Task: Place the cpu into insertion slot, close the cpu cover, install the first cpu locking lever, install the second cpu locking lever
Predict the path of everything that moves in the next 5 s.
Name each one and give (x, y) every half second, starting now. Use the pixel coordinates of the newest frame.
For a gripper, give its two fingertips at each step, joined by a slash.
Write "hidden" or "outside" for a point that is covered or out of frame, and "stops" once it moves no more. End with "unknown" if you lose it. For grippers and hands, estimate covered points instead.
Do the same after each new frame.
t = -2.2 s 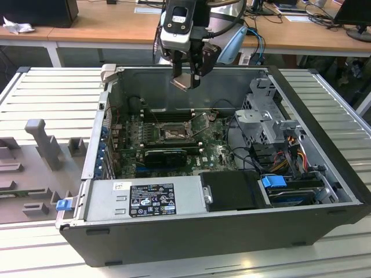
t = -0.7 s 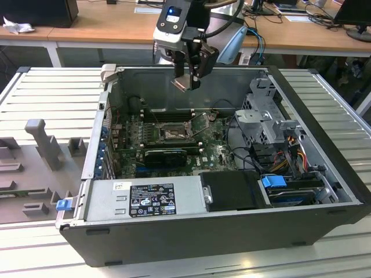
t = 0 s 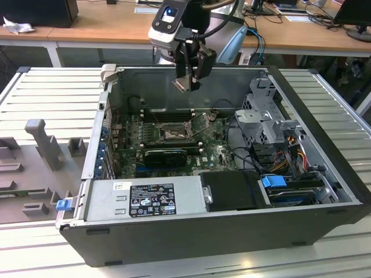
silver cpu chip: (185, 83) (185, 84) (185, 85) (185, 86) (185, 87) (186, 88) (187, 89) (188, 90) (188, 91) (188, 94) (188, 97)
gripper: (193, 91)/(182, 80) (193, 92)/(182, 81) (193, 93)/(182, 82) (193, 94)/(182, 83) (193, 95)/(182, 84) (192, 96)/(182, 85) (192, 97)/(184, 85) (191, 98)/(185, 86) (190, 99)/(187, 87) (190, 101)/(187, 89) (189, 105)/(187, 93)

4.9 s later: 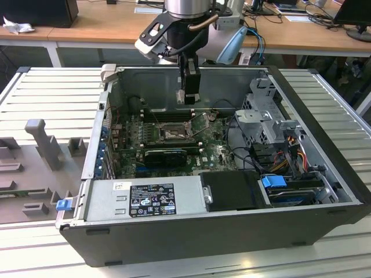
silver cpu chip: (188, 97) (188, 98) (188, 100) (188, 101) (187, 102) (187, 104) (187, 105) (187, 105) (187, 106) (187, 107) (185, 109)
gripper: (189, 104)/(187, 92) (189, 106)/(187, 94) (189, 108)/(187, 95) (188, 108)/(187, 96) (188, 109)/(187, 97) (188, 112)/(187, 99) (188, 113)/(186, 101) (188, 114)/(186, 101) stops

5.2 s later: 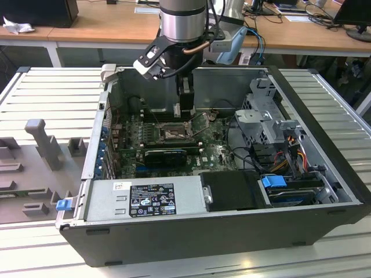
silver cpu chip: (184, 110) (184, 112) (184, 114) (183, 116) (182, 118) (182, 120) (181, 122) (181, 124) (179, 125) (178, 127) (177, 129)
metal cpu socket cover: (199, 124) (199, 124) (199, 124) (199, 124) (199, 124) (199, 124) (199, 124) (198, 124) (193, 123) (189, 123) (185, 123)
gripper: (186, 117)/(184, 105) (185, 121)/(183, 108) (185, 122)/(183, 110) (184, 125)/(182, 113) (183, 127)/(181, 115) (182, 128)/(181, 116) (182, 130)/(180, 117) (181, 132)/(180, 120) (180, 134)/(179, 122) (179, 135)/(177, 123) (177, 136)/(175, 124)

